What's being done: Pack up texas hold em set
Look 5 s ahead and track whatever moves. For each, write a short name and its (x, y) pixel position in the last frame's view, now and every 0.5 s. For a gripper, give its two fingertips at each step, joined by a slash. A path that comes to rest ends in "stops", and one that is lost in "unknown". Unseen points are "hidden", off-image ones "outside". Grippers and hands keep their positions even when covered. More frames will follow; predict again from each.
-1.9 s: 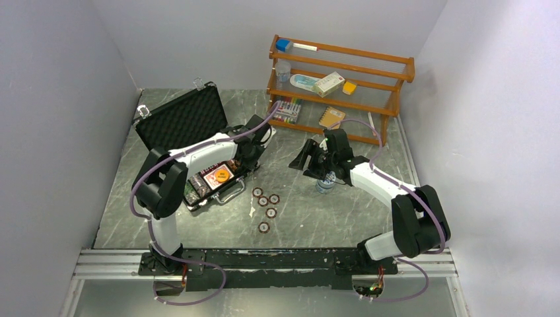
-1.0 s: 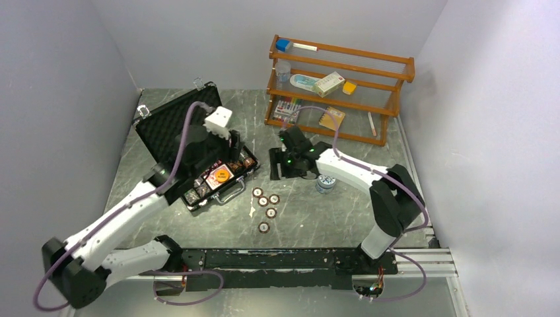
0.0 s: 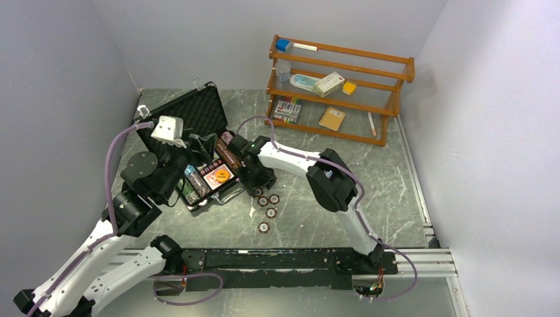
brown poker chip 1: (257, 192) (257, 192) (259, 191) (260, 194) (261, 198) stops
robot's right gripper: (254, 196)/(268, 189) (254, 195)/(266, 189) (256, 193)/(265, 188) (257, 194)/(266, 189) (258, 196)/(267, 191) (259, 204)/(269, 198) (257, 199)/(270, 192) (271, 203)/(283, 197) (270, 201)/(280, 196) (273, 203)/(282, 198) (273, 198)/(285, 194)

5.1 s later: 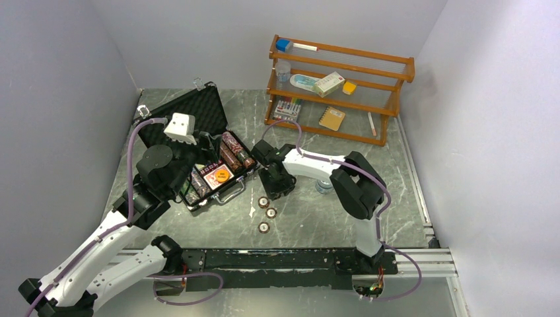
brown poker chip 3: (276, 194) (276, 194) (275, 193) (274, 193) (271, 194) (264, 198) (264, 201) (264, 201) hidden hidden hidden
robot's right gripper: (273, 198)/(285, 194) (273, 197)/(283, 194) (270, 196)/(282, 191) (271, 194)/(280, 191) (268, 191)/(277, 188) (260, 197)/(269, 193) (259, 201)/(269, 196) (259, 203)/(274, 196) (263, 211)/(277, 204) (266, 213)/(277, 208) (267, 215)/(277, 210)

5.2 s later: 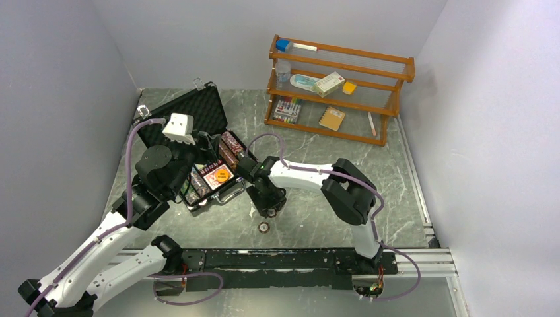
brown poker chip 4: (271, 213) (271, 212) (271, 203) (263, 197) (263, 198) (263, 200) hidden hidden hidden hidden hidden
robot's right gripper: (266, 215)/(278, 209) (268, 213)/(277, 209) (269, 204)/(277, 199) (258, 196)/(267, 192) (258, 198)/(267, 194) (258, 201)/(270, 195) (257, 206)/(274, 197) (254, 224)/(268, 214) (257, 228)/(269, 218) (259, 231)/(270, 222) (262, 228)/(269, 221)

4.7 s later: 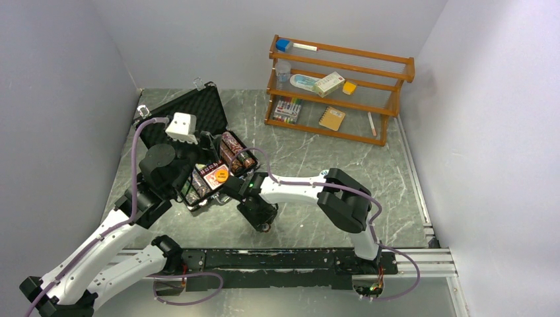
brown poker chip 5: (264, 227) (264, 217) (266, 197) (264, 196) (263, 197) (263, 197) (263, 197) (265, 199) stops
robot's right gripper: (261, 229)/(269, 222) (261, 221)/(269, 214) (261, 195)/(270, 190) (259, 196)/(269, 192) (259, 198)/(269, 193) (255, 197)/(270, 190) (253, 195)/(265, 189) (259, 197)/(264, 194) (254, 199)/(267, 193) (258, 205)/(275, 197) (256, 206)/(272, 201)

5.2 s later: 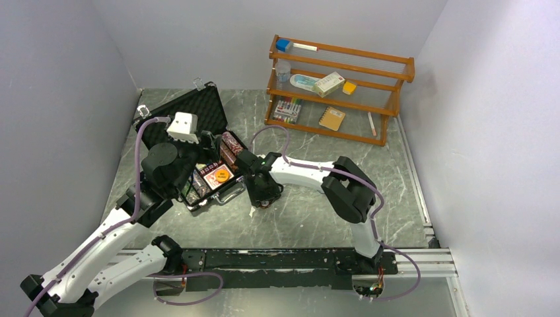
brown poker chip 1: (264, 203) (264, 202) (263, 202) (262, 200) (261, 188) (265, 170) hidden hidden hidden hidden hidden
brown poker chip 3: (265, 203) (264, 202) (263, 201) (262, 199) (261, 187) (265, 169) hidden hidden hidden hidden hidden
brown poker chip 4: (265, 202) (264, 201) (263, 200) (262, 199) (261, 186) (265, 168) hidden hidden hidden hidden hidden
brown poker chip 5: (265, 201) (264, 200) (263, 199) (262, 198) (261, 185) (265, 167) hidden hidden hidden hidden hidden
robot's left gripper: (199, 131)/(220, 134) (199, 131)/(220, 134) (198, 131)/(219, 134) (199, 131)/(219, 134) (200, 131)/(220, 134) (227, 154)/(244, 157) (253, 162)/(266, 164) (260, 162)/(268, 162) (264, 159)/(266, 160) (261, 160)/(262, 160) (243, 157)/(243, 157)
robot's right gripper: (257, 205)/(270, 202) (260, 204)/(269, 201) (258, 204)/(269, 200) (258, 203)/(268, 199) (256, 187)/(266, 185) (264, 168)/(273, 170) (261, 155)/(267, 161) (262, 153)/(266, 161) (261, 153)/(265, 161) (268, 139)/(279, 151) (282, 157)/(294, 166)

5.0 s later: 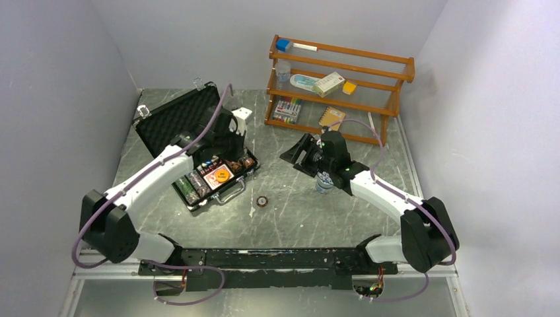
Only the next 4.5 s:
brown poker chip 2: (262, 201) (262, 201) (262, 201) (262, 201) (262, 201) (262, 201) (262, 201) (262, 201) (262, 201) (267, 189)
robot's left gripper: (243, 154)/(244, 154) (242, 162)/(242, 163) (241, 168)/(241, 168) (237, 166)/(240, 169) (237, 159)/(242, 162) (218, 135)/(234, 140) (209, 131)/(230, 137) stops
robot's right gripper: (282, 156)/(294, 165) (285, 160)/(296, 169) (286, 161)/(297, 171) (286, 165)/(297, 174) (284, 160)/(297, 167) (262, 182)/(282, 178) (254, 200)/(273, 191) (258, 204)/(271, 197) (259, 201)/(266, 197) (262, 189)/(271, 187)

